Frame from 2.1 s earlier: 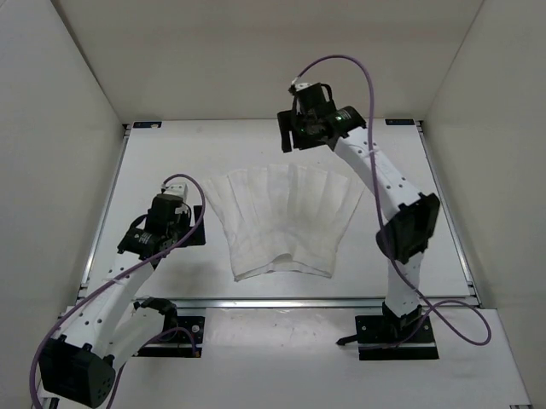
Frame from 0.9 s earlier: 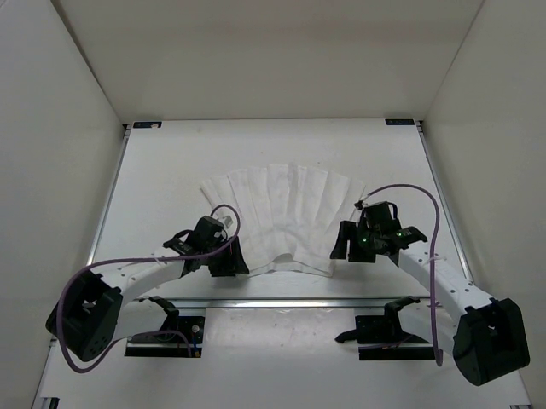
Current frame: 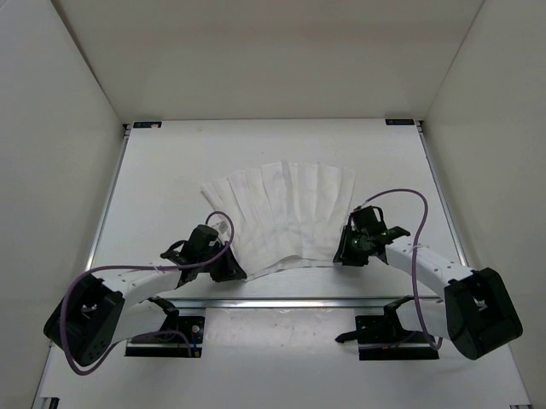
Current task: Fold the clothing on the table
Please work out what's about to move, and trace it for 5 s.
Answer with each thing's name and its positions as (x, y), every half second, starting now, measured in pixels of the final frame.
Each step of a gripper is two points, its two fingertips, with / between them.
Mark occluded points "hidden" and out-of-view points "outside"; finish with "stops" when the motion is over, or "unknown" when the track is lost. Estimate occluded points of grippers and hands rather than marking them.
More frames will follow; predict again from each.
white pleated skirt: (282, 216) (284, 219) (288, 177) (286, 198) (284, 217) (276, 223) (266, 222) (258, 223) (258, 223) (259, 179) (257, 154)
robot's left gripper: (244, 275)/(245, 275) (242, 276)/(243, 276) (243, 140)/(244, 140) (230, 215)/(231, 214) (229, 263)/(230, 262) (223, 262)/(224, 262) (223, 192)/(224, 192) (220, 243)/(221, 243) (220, 245)/(221, 244) (221, 216)/(222, 215) (215, 145)/(215, 144)
robot's right gripper: (336, 261)/(340, 262) (346, 261)/(346, 261) (325, 129)/(325, 129) (332, 217)/(332, 217) (333, 262)/(333, 262) (342, 266)/(342, 266) (343, 214)/(343, 214) (290, 235)/(295, 236) (267, 239)/(275, 238) (274, 207)/(274, 207) (309, 135)/(309, 135)

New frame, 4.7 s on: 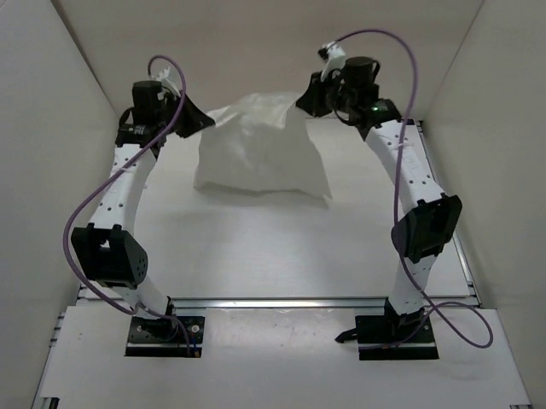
white pleated skirt: (260, 149) (257, 167) (270, 220) (281, 237) (292, 229) (298, 224) (298, 225) (291, 228) (279, 230) (269, 232) (271, 231)
robot's left gripper: (215, 121)/(216, 120) (224, 220)/(225, 220) (223, 253)/(224, 253) (223, 257)/(224, 257) (240, 211)/(241, 211) (224, 192)/(236, 181) (259, 203)/(265, 199) (268, 208)/(268, 208) (246, 226)/(246, 226) (233, 225)/(242, 218) (220, 220)/(232, 212)
robot's right gripper: (295, 108)/(295, 108) (312, 205)/(312, 205) (322, 247)/(322, 247) (337, 261)/(337, 261) (341, 225)/(341, 225) (347, 201)/(353, 204) (330, 223)/(339, 226) (334, 260)/(334, 260) (326, 253)/(326, 253) (329, 216)/(338, 217) (321, 233)/(339, 245)

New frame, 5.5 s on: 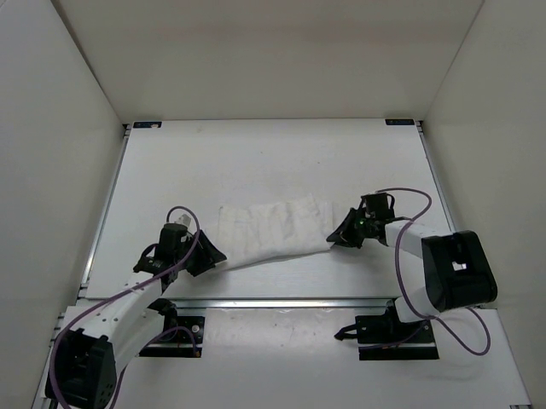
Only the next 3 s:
white pleated skirt: (273, 231) (280, 220) (286, 209) (291, 200) (281, 205) (274, 206) (274, 203)
robot's left gripper: (213, 264)/(226, 255) (213, 271)/(226, 261) (244, 245)/(244, 245) (262, 226)/(262, 226) (257, 227)/(260, 225) (244, 230)/(251, 223) (226, 214)/(244, 205)
robot's right gripper: (328, 240)/(328, 240) (331, 240)/(331, 240) (357, 216)/(357, 216) (291, 188)/(291, 188) (258, 221)/(259, 220) (270, 192)/(276, 191) (293, 199)/(293, 199)

